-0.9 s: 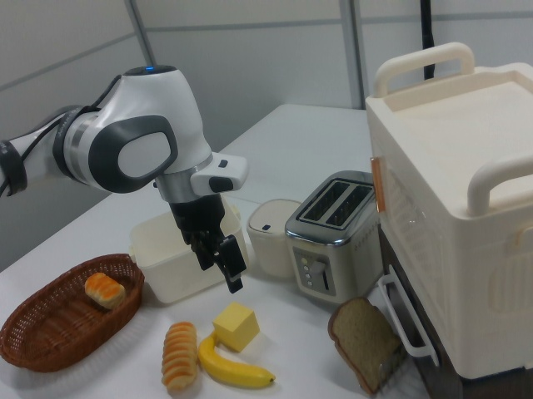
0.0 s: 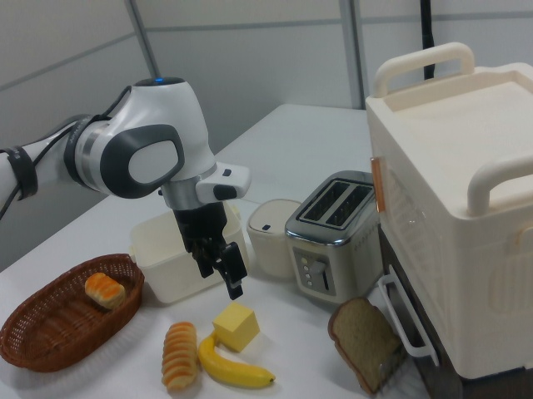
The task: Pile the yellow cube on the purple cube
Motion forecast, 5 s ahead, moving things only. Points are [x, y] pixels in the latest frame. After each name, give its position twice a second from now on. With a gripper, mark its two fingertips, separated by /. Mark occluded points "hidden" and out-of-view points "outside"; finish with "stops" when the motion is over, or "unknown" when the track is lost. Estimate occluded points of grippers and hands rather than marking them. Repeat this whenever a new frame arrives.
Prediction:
yellow cube: [236, 327] [236, 327] [236, 327] [236, 327] [242, 319] [249, 312] [299, 359] [331, 392] hidden hidden hidden
gripper: [237, 296]/[211, 276] [232, 306]/[205, 290] [240, 316]/[213, 303] [248, 325]/[220, 313] [252, 336]/[232, 327] [259, 320]/[243, 312] [319, 357]/[296, 342] outside outside outside outside

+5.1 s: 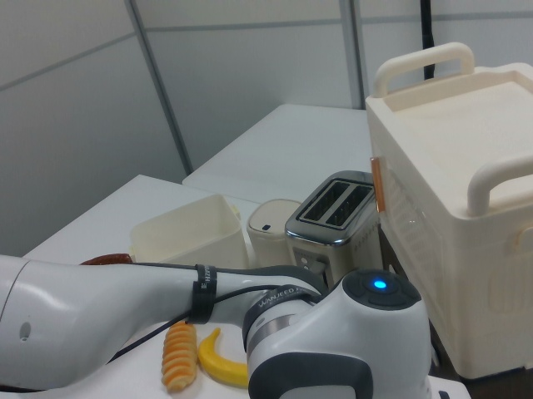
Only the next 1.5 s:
gripper: outside outside [332, 364]/[293, 332] [271, 298]/[237, 277]

